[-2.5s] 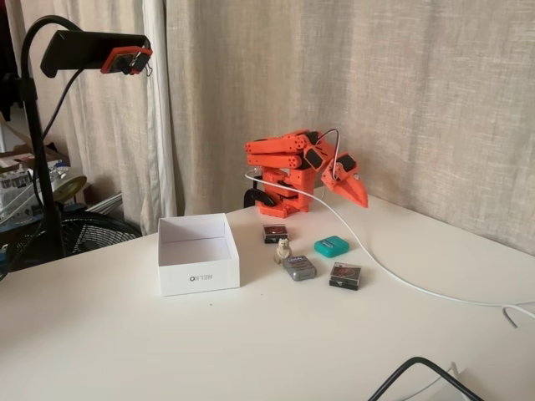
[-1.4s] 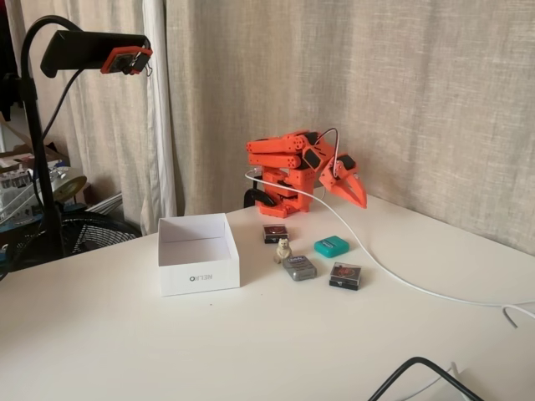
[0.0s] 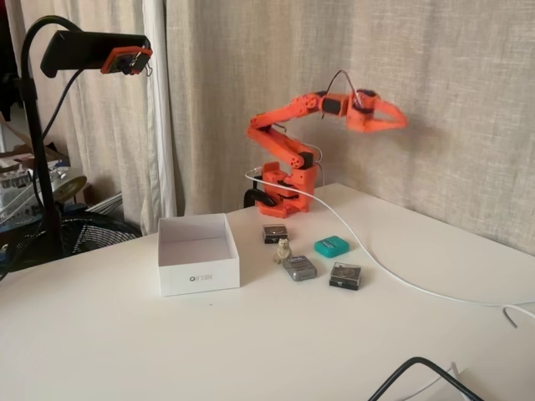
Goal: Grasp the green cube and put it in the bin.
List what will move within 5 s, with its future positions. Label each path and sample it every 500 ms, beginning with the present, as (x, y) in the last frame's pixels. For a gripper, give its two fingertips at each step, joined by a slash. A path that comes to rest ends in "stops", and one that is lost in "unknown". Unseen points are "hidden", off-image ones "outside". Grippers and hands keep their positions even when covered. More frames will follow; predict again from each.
teal dental floss case: (332, 246) (332, 246) (332, 246) (332, 246) (332, 246) (332, 246) (334, 248) (334, 248) (336, 246) (331, 237) (270, 229)
gripper: (409, 121)/(409, 120) (412, 133)/(413, 131) (341, 194)/(342, 194) (326, 216)/(341, 230) (320, 232)/(332, 252) (326, 240)/(339, 261) (326, 242)/(340, 263) (327, 246)/(336, 259) (328, 247)/(337, 258) (340, 237)/(350, 244) (242, 221)/(231, 221)

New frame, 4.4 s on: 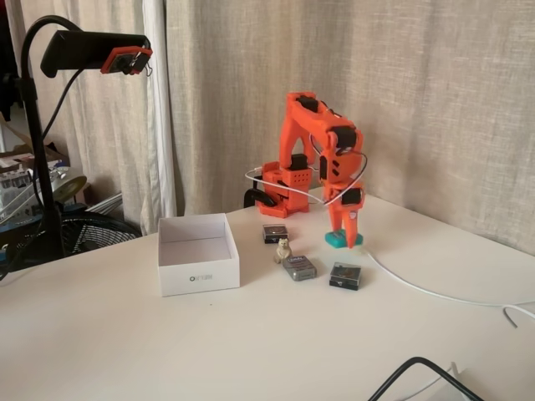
teal dental floss case: (344, 239) (282, 230) (221, 222) (183, 235) (181, 263) stops
gripper: (340, 241)/(349, 249) (269, 222)/(263, 221) (194, 222)/(175, 222) (191, 221)/(153, 221) (216, 215)/(176, 215) (361, 173)/(391, 142) (364, 170)/(398, 137) (346, 192)/(376, 164) (342, 212)/(344, 211) stops

